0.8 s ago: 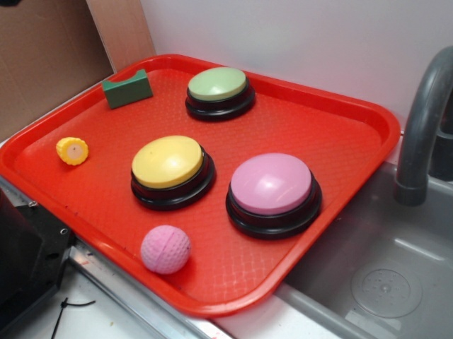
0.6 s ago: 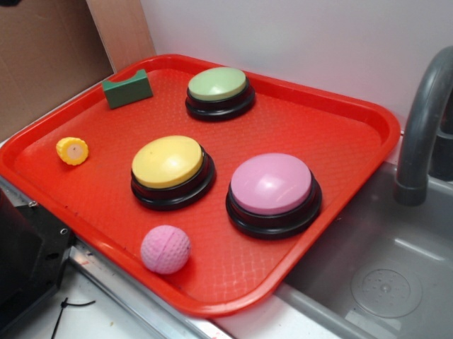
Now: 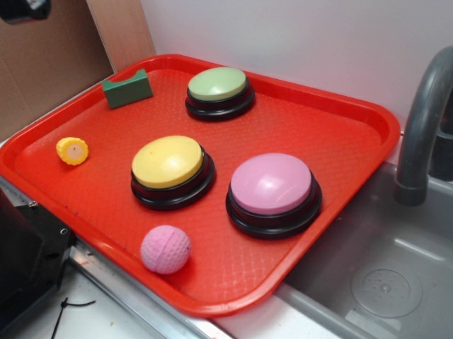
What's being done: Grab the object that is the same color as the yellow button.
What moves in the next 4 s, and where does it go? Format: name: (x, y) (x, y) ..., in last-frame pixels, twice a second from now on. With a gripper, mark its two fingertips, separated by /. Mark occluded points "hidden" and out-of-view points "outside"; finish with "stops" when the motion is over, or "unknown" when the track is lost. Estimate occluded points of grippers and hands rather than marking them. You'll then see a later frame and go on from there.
yellow toy corn piece: (72, 151) (72, 151) (72, 151) (72, 151) (75, 146) (76, 143) (69, 114) (72, 54) (74, 8)
robot's right gripper: outside/(31, 14) outside/(62, 44) (21, 111)/(70, 78) (39, 144)/(81, 112) (62, 159)/(101, 129) (71, 159)/(101, 136) (55, 127)/(94, 110) (65, 63)/(106, 56) (72, 17)/(107, 14)

